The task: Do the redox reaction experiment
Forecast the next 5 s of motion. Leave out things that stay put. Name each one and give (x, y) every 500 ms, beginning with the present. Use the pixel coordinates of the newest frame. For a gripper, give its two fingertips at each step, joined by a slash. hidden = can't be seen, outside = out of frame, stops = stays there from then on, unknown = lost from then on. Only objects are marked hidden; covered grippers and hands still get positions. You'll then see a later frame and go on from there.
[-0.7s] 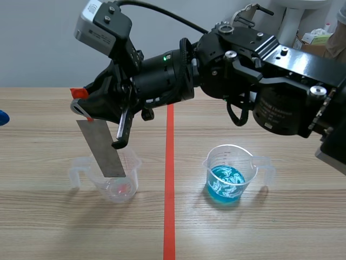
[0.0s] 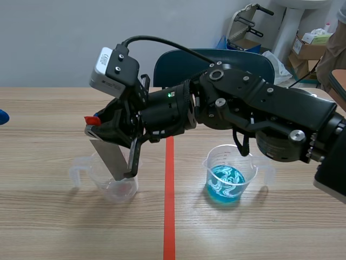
metal strip with red tape tab: (111, 154) (109, 161) (106, 168) (105, 172) (105, 172) (104, 172) (104, 172) (105, 172) (106, 176) (106, 185) (106, 185)
robot's right gripper: (90, 126)/(90, 125) (89, 131)/(92, 121) (81, 154)/(98, 104) (81, 154)/(98, 104) (81, 154)/(98, 104) (79, 153)/(96, 103) (79, 153)/(96, 103) (79, 153)/(96, 103) (88, 147)/(107, 96) (151, 146)/(174, 95) (255, 136)/(283, 98)

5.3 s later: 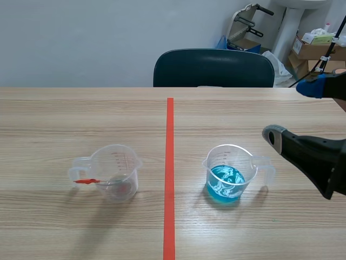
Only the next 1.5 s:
robot's right gripper: (274, 127)/(305, 88) (264, 110)/(307, 72) (261, 118)/(306, 86) (261, 118)/(306, 86)

